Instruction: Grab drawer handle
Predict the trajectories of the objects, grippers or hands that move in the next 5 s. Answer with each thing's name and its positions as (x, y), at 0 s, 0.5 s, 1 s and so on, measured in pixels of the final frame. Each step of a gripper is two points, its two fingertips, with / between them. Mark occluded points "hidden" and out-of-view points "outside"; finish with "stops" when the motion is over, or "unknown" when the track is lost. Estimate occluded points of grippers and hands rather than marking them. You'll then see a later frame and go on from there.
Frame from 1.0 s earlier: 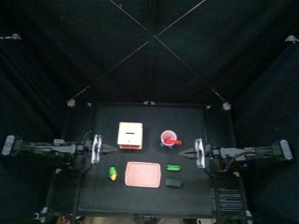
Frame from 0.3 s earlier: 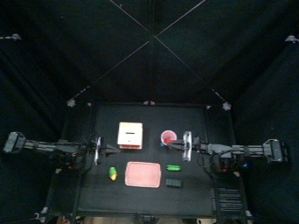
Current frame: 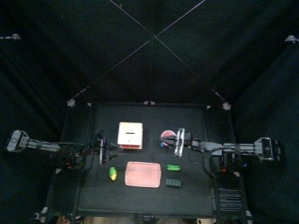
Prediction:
robot's left gripper: (122, 148)/(122, 157) (123, 153)/(126, 158) (123, 151)/(128, 154) (124, 149)/(130, 151) (124, 147)/(131, 147) (126, 147)/(133, 147) (127, 146)/(133, 146) stops
robot's right gripper: (162, 138)/(162, 138) (146, 132)/(146, 132) (137, 130)/(137, 130) (133, 130)/(133, 130) stops

